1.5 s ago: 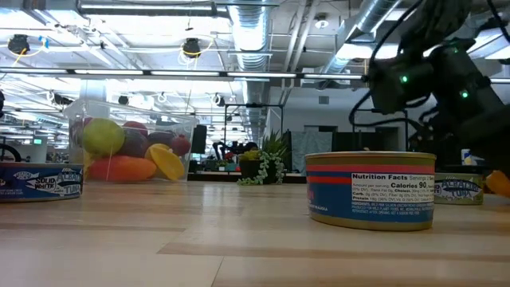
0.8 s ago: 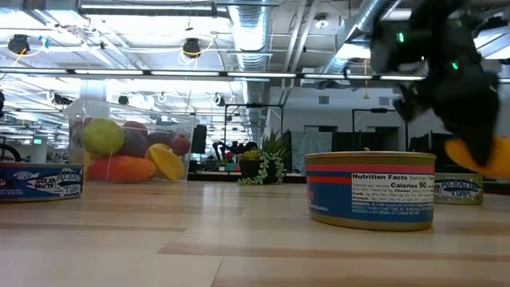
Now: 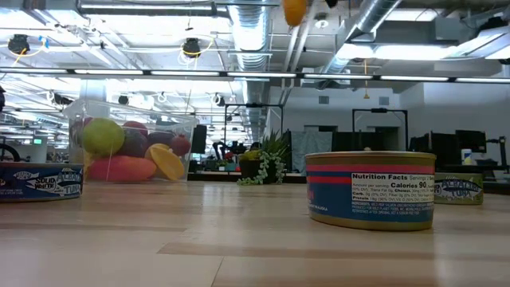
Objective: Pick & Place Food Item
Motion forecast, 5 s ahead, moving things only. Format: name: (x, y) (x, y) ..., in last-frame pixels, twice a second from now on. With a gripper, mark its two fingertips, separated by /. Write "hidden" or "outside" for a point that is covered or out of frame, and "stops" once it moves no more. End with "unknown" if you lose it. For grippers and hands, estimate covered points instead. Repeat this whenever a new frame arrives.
orange toy fruit: (295, 3) (273, 2) (252, 0) (246, 0) (245, 1) (243, 2) (187, 53) (158, 84) (153, 122) (152, 131) (152, 131)
robot's left gripper: outside outside outside outside outside (244, 4)/outside (174, 59)/(184, 57) (154, 91)/(165, 91) (147, 106)/(163, 103) (194, 12)/outside outside
robot's right gripper: outside outside outside outside outside outside outside outside outside (384, 20)/(386, 42) (420, 135)/(426, 147)

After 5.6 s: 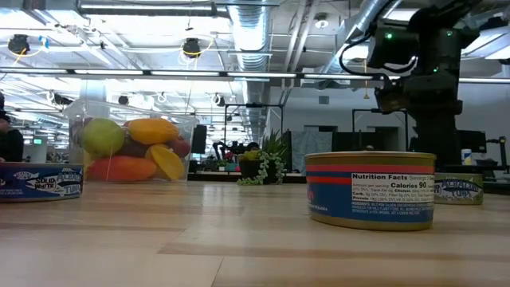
green tuna can: (456, 188) (450, 187) (449, 187) (438, 177) (440, 181) (442, 184) (439, 184) (428, 177) (418, 169) (422, 182) (424, 186)
robot's left gripper: outside outside outside outside outside outside outside outside outside outside (209, 13)/outside
robot's right gripper: (424, 157)/(429, 165) (432, 183)/(432, 187) (433, 183)/(433, 183) (416, 163)/(416, 163) (434, 148)/(436, 149) (439, 177)/(447, 180) (443, 180)/(443, 180) (429, 171)/(429, 171) (415, 147)/(415, 147) (416, 132)/(416, 132) (418, 157)/(430, 159)

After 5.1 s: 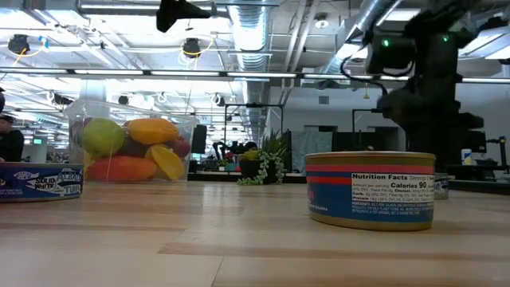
green tuna can: (424, 186) (424, 186) (412, 178) (397, 169) (382, 159) (379, 158) (376, 157) hidden hidden hidden (325, 177)
robot's left gripper: (211, 16)/outside (227, 4)/outside (270, 74)/(280, 50) (299, 134)/(312, 110) (306, 136)/(316, 113) (303, 143)/(314, 117) (304, 164)/(315, 141) (305, 169)/(313, 145) (304, 171)/(312, 146) (300, 176)/(309, 151) (300, 185)/(310, 159)
robot's right gripper: (417, 162)/(432, 165) (432, 179)/(433, 179) (421, 175)/(421, 175) (396, 165)/(396, 165) (371, 154)/(371, 154) (363, 150)/(363, 150) (359, 145)/(359, 145) (372, 150)/(372, 151) (364, 172)/(378, 180) (359, 178)/(360, 178) (344, 162)/(344, 162)

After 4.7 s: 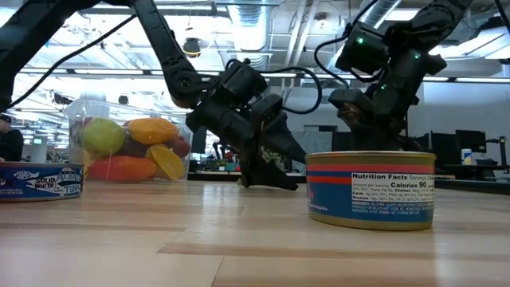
green tuna can: hidden (320, 172) (308, 160) hidden hidden hidden hidden hidden hidden hidden hidden
robot's left gripper: (297, 187)/(308, 162) (301, 184)/(311, 158) (326, 165)/(327, 150) (311, 92)/(310, 78) outside outside outside outside outside outside outside
robot's right gripper: (354, 173)/(354, 173) (338, 155)/(338, 155) (330, 145)/(330, 145) (345, 74)/(346, 75) outside outside outside outside outside outside outside

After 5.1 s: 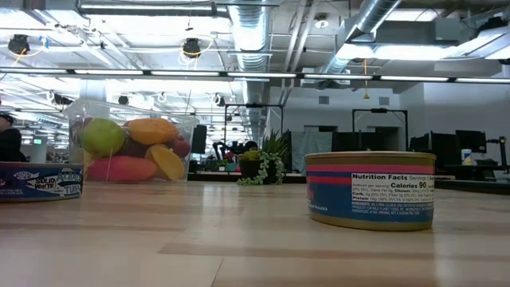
red tuna can: hidden hidden hidden hidden hidden hidden hidden hidden (422, 181) (431, 185) (440, 190)
robot's right gripper: outside outside outside outside outside (437, 95)/(432, 103) (382, 168)/(381, 172) (377, 174)/(377, 175) (397, 163)/(397, 163) (413, 136)/(413, 136) (420, 110)/(420, 110)

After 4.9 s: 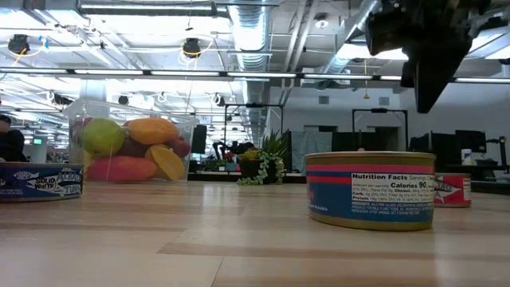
red tuna can: (440, 190) (440, 190) (434, 189) (426, 189) hidden (405, 136) (466, 82) hidden hidden hidden hidden
robot's right gripper: (421, 111)/(421, 111) (474, 108)/(456, 115) (474, 176)/(440, 175) (417, 184)/(411, 183) (406, 172)/(406, 172) (408, 119)/(408, 119) (461, 51)/(461, 51) outside outside outside outside

